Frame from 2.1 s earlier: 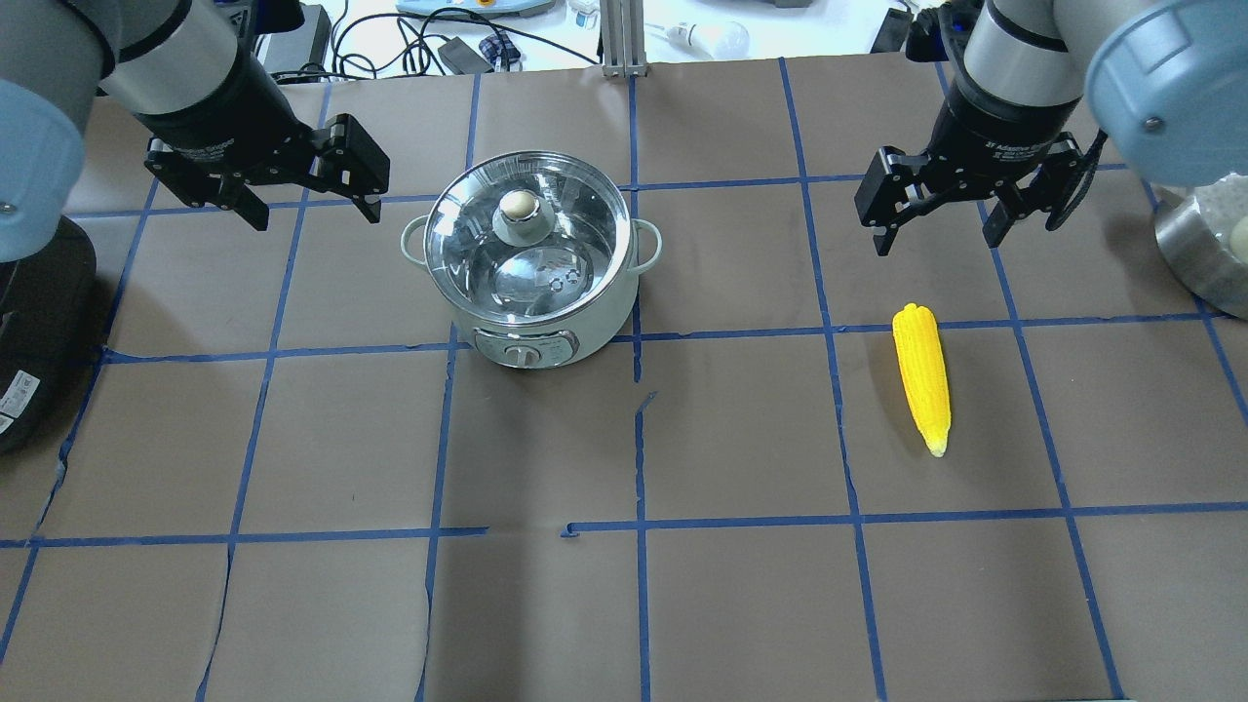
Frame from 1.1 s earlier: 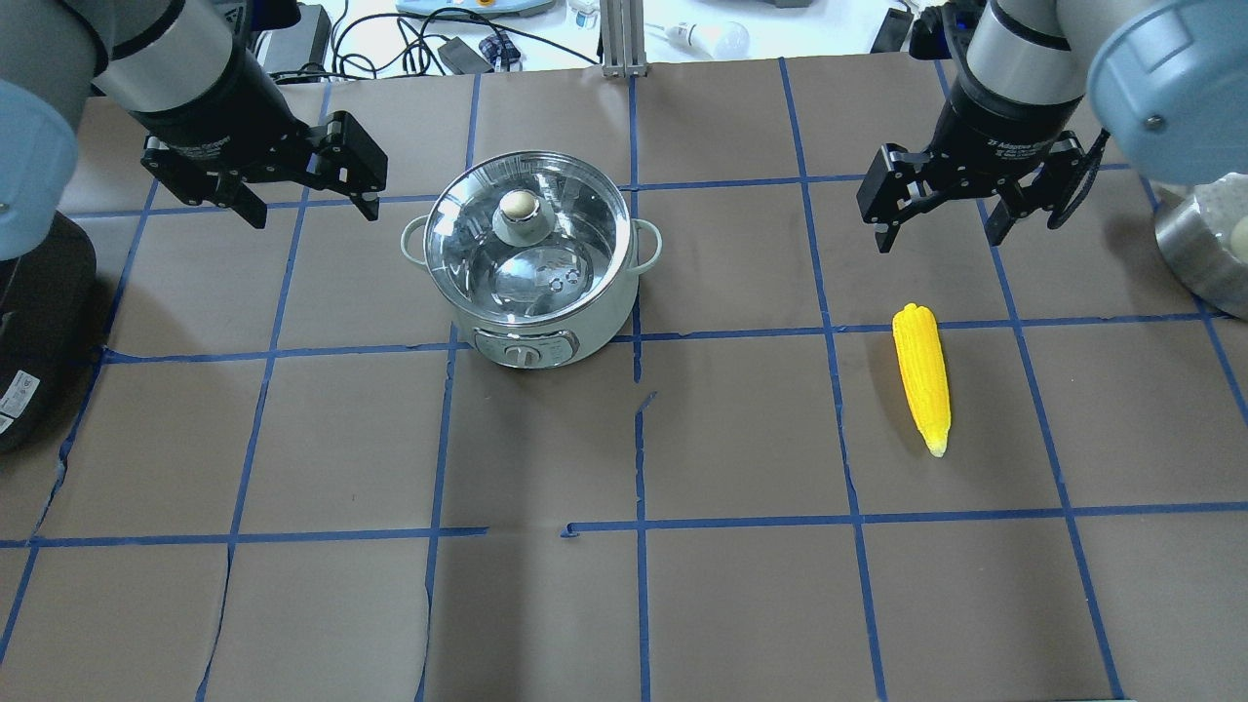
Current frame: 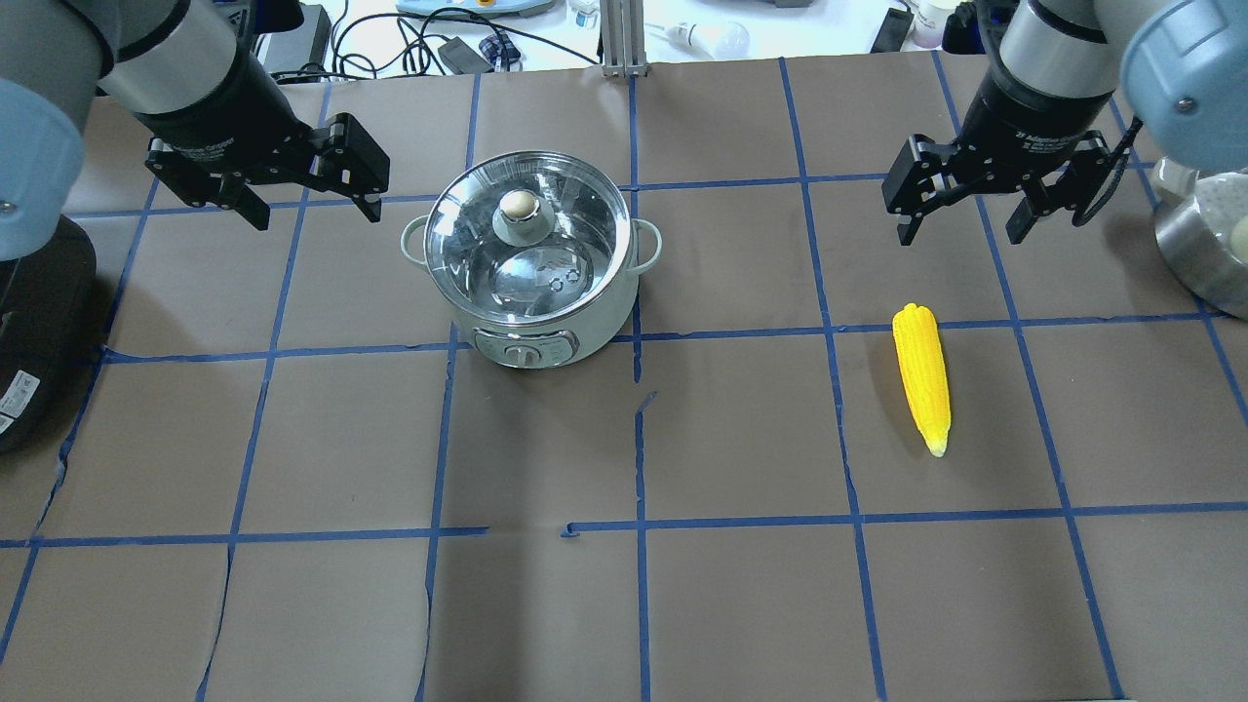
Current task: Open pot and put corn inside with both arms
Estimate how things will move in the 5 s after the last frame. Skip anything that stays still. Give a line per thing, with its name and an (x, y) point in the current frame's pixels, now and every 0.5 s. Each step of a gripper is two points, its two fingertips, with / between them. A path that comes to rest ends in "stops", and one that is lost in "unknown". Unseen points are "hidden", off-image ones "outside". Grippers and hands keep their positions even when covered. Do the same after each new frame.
robot's right gripper: (908, 239)/(1008, 238) (885, 247)/(984, 243) (885, 245)/(982, 240) (896, 232)/(986, 232) (886, 280)/(965, 280) (892, 325)/(969, 322) (888, 339)/(964, 336) (885, 348)/(960, 345) (884, 352)/(958, 350) (890, 359)/(963, 354) (893, 371)/(966, 366)

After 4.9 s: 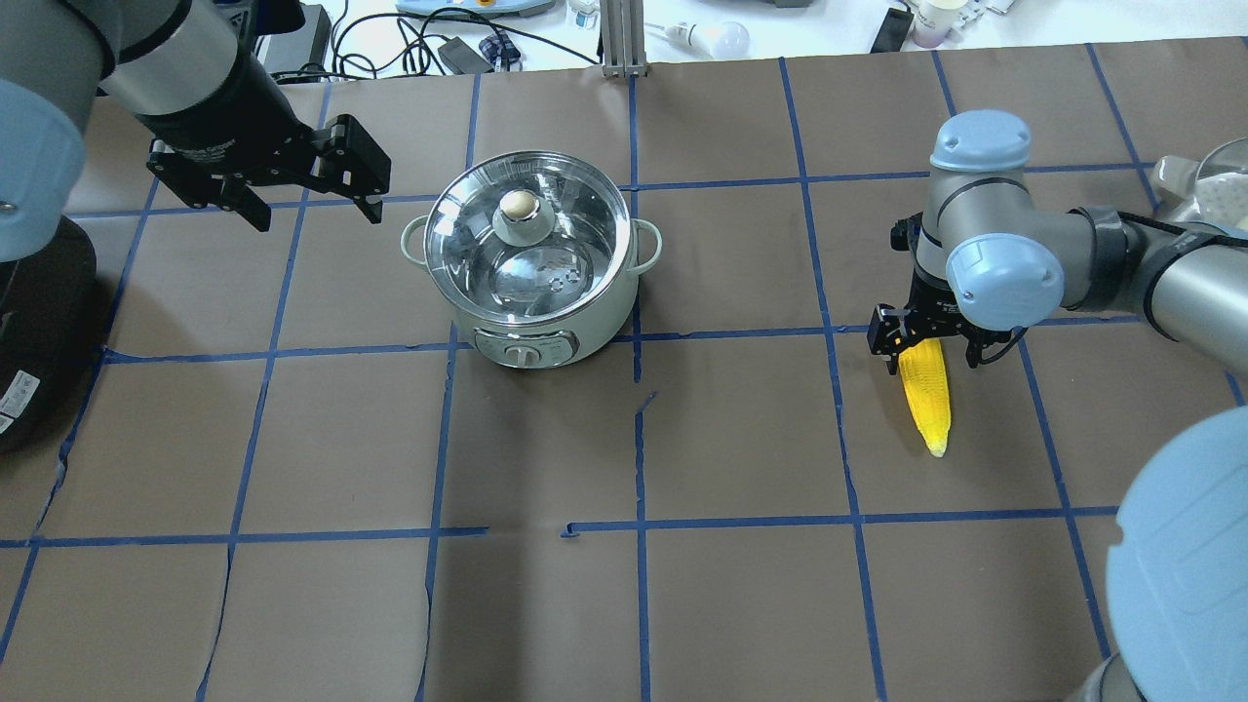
yellow corn cob: (922, 378) (922, 378) (925, 360) (933, 305) (932, 247) (866, 244) (824, 239) (809, 234) stops
robot's right gripper: (896, 369)/(969, 363) (886, 368)/(951, 364) (900, 348)/(932, 347) (916, 289)/(950, 288) (910, 230)/(938, 231) (844, 224)/(872, 226) (799, 213)/(826, 216) (792, 212)/(820, 215) stops

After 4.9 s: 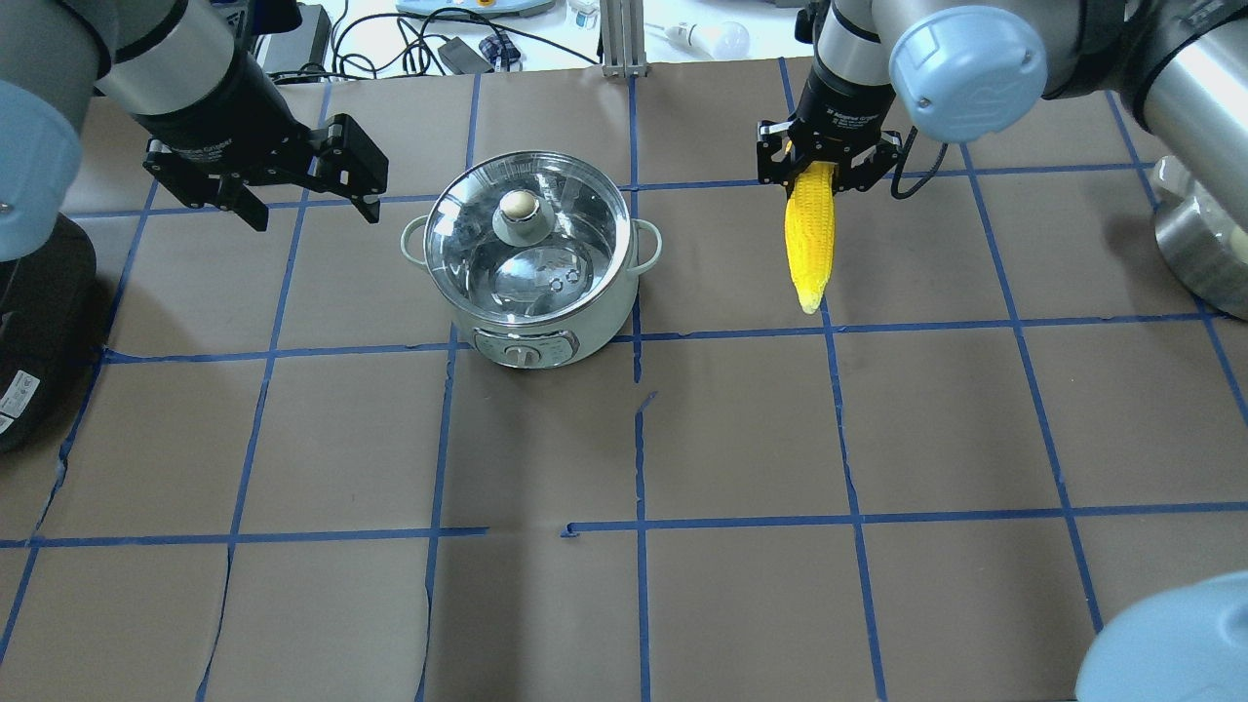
yellow corn cob: (809, 230) (814, 229) (819, 227) (828, 226) (840, 227) (839, 228) (837, 228) (830, 220) (761, 216) (673, 214) (586, 211)
glass pot lid with knob: (527, 234) (527, 234) (527, 234) (527, 234) (527, 234) (527, 234) (527, 234) (508, 197) (426, 219) (327, 259) (228, 299)
robot's left gripper: (270, 222)/(372, 214) (271, 223)/(372, 214) (283, 230)/(382, 220) (383, 221)/(468, 205) (470, 201)/(547, 188) (481, 205)/(555, 196) (499, 218)/(542, 213) (486, 180)/(529, 174) (358, 155)/(409, 151) (206, 208)/(255, 207) (153, 272)/(194, 274)
robot's right gripper: (790, 207)/(818, 209) (792, 208)/(819, 210) (794, 206)/(822, 208) (807, 203)/(834, 204) (819, 203)/(847, 205) (816, 205)/(844, 207) (816, 205)/(843, 207) (811, 196)/(838, 199) (767, 172)/(794, 177) (633, 164)/(660, 170) (559, 179)/(585, 181)

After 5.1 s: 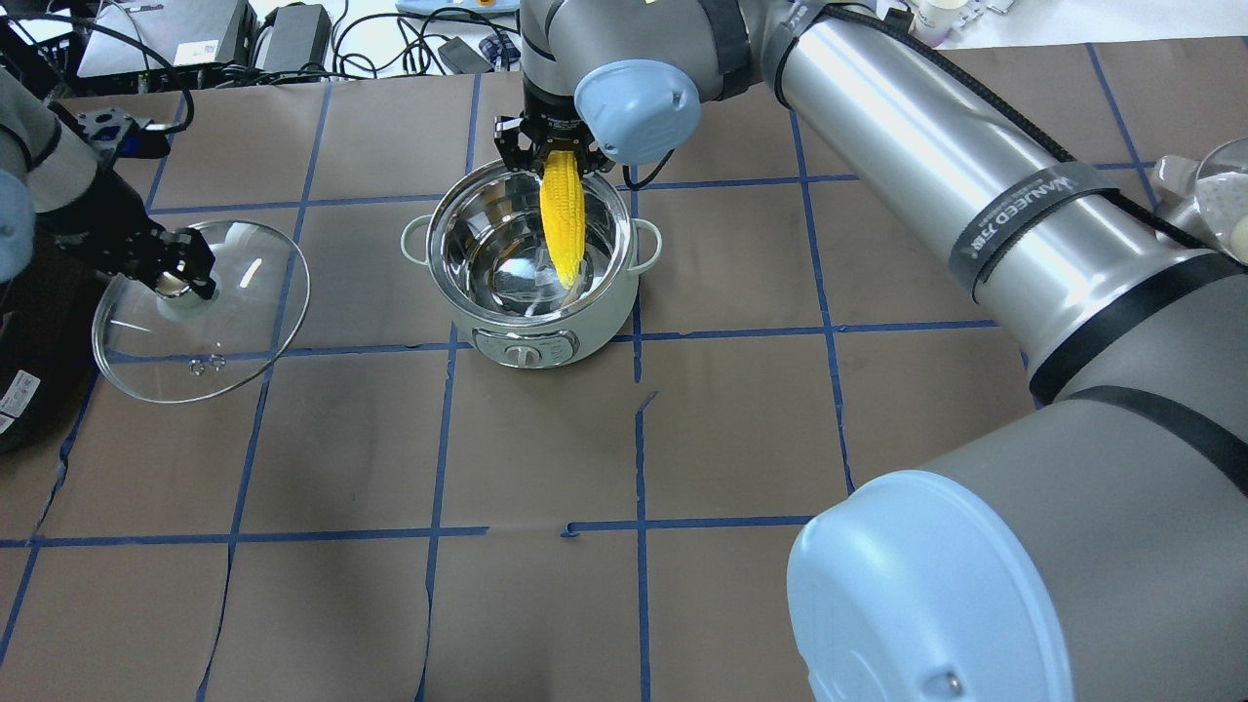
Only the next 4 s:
yellow corn cob: (562, 211) (549, 243) (544, 255) stops
glass pot lid with knob: (201, 310) (249, 328) (276, 342) stops
robot's left gripper: (168, 289)/(208, 291) (222, 313)/(258, 316) (251, 330)/(284, 332) (237, 323)/(289, 328) (211, 267)/(283, 275) (261, 201)/(357, 202) (308, 205)/(412, 207) (316, 191)/(417, 197) (314, 184)/(415, 190)
robot's right gripper: (550, 188)/(576, 188) (526, 208)/(565, 204) (524, 201)/(598, 190) (657, 163)/(737, 154) (836, 170)/(925, 161) (870, 177)/(968, 177) (844, 189)/(945, 191) (848, 198)/(950, 200) (848, 201)/(950, 203)

